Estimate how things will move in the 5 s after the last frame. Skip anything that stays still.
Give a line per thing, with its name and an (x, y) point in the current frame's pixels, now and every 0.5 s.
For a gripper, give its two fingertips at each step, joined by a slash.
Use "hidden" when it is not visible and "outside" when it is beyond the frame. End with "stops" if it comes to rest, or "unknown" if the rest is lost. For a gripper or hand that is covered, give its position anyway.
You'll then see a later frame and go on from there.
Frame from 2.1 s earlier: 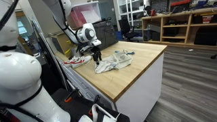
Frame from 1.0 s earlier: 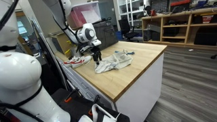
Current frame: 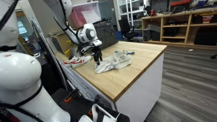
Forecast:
gripper: (99, 64)/(101, 61) (100, 65)/(102, 61) (100, 67)/(102, 63) (101, 65)/(103, 61) (101, 67)/(103, 63) (101, 66)/(103, 63) (101, 66)/(102, 63) (100, 67)/(101, 66) (99, 68)/(100, 66) (98, 67)/(98, 66) (98, 66)/(98, 65)

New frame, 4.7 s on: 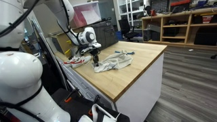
gripper: (98, 66)/(98, 66) (97, 66)/(97, 65) (97, 67)/(98, 64) (102, 67)/(103, 64) (102, 67)/(104, 64) (103, 66)/(104, 64) (104, 66)/(105, 63) (104, 66)/(105, 62) (105, 65)/(106, 61) (102, 68)/(103, 65) (104, 68)/(103, 65)

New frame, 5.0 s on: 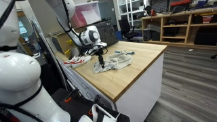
gripper: (104, 68)/(103, 65) (104, 65)/(103, 62) (107, 66)/(105, 63) (106, 67)/(106, 66) (108, 63)/(108, 63) (108, 63)/(108, 63) (110, 70)/(110, 70) (113, 70)/(111, 71) (109, 69)/(103, 70) (108, 67)/(103, 66) (108, 72)/(107, 71)

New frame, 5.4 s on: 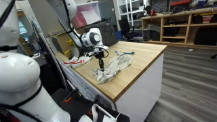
beige cloth: (113, 67) (109, 67) (105, 66) (105, 66) (106, 66) (106, 65) (102, 65) (100, 65) stops
gripper: (104, 72)/(104, 72) (96, 70)/(96, 69) (90, 68)/(90, 67) (92, 68)/(93, 65) (100, 66)/(101, 64) (99, 65)/(99, 64) (92, 65)/(93, 65) (91, 65)/(92, 62) (93, 62)/(95, 57) (103, 58)/(104, 54) (115, 61)/(116, 58)

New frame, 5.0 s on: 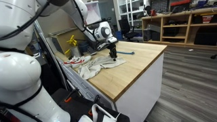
beige cloth: (100, 65) (101, 65) (103, 65) (107, 65) stops
gripper: (115, 61)/(116, 58) (119, 60)/(120, 60) (125, 61)/(125, 61) (130, 60)/(130, 60) (130, 58)/(131, 57) (126, 51)/(128, 48) (118, 51)/(119, 49) (117, 55)/(117, 54) (117, 57)/(117, 57) stops

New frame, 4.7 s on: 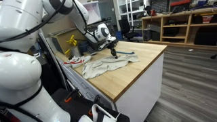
gripper: (117, 59)/(117, 58) (116, 57)/(116, 57) (113, 57)/(113, 57) (113, 57)/(113, 57) (113, 56)/(113, 56) (110, 54)/(110, 54) (111, 48)/(111, 46) (109, 44)/(109, 43) (105, 58)/(104, 58) (96, 69)/(95, 70) (98, 74)/(97, 75)

